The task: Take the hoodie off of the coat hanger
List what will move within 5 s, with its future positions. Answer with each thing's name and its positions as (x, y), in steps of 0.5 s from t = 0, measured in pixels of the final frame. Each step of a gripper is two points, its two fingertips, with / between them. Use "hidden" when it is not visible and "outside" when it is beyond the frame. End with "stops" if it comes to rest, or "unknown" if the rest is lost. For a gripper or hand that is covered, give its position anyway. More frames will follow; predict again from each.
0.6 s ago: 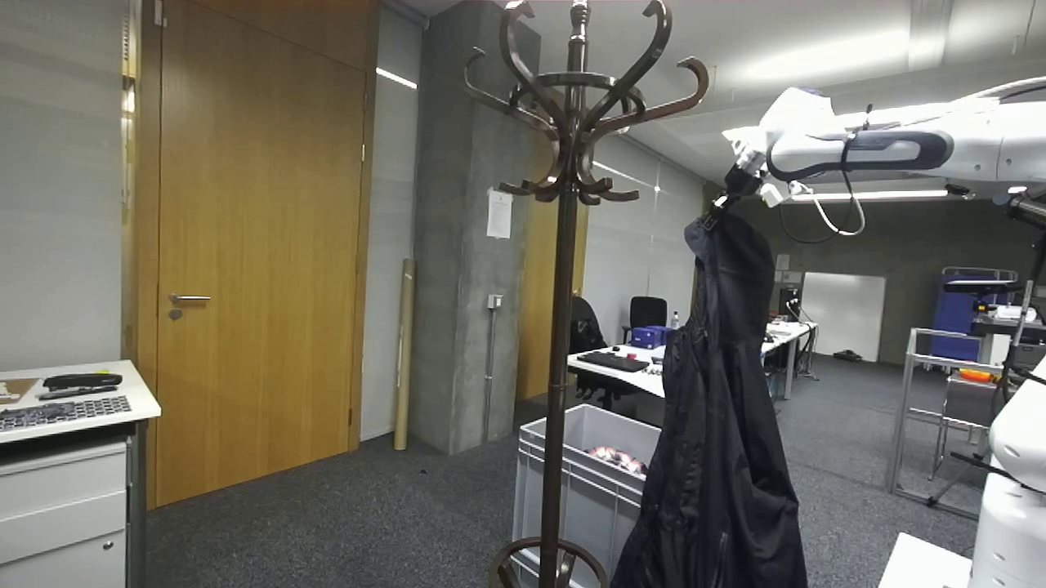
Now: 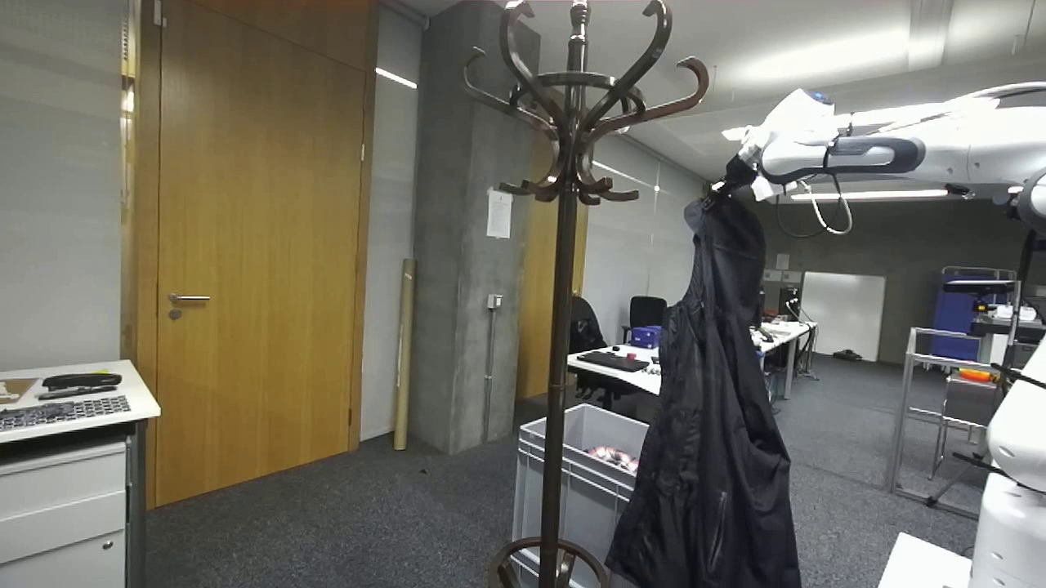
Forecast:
black hoodie: (711, 431) (709, 412) (708, 392) (695, 415) (683, 438) (685, 481) (686, 506) stops
gripper: (706, 206)/(706, 206) (696, 172)/(696, 173) (680, 166)/(679, 166) (650, 211)/(650, 211) (640, 233)/(639, 233) (643, 238)/(633, 238) (657, 223)/(634, 222) (673, 210)/(650, 210) (695, 212)/(672, 213) (717, 217)/(695, 216) (734, 243)/(716, 237)

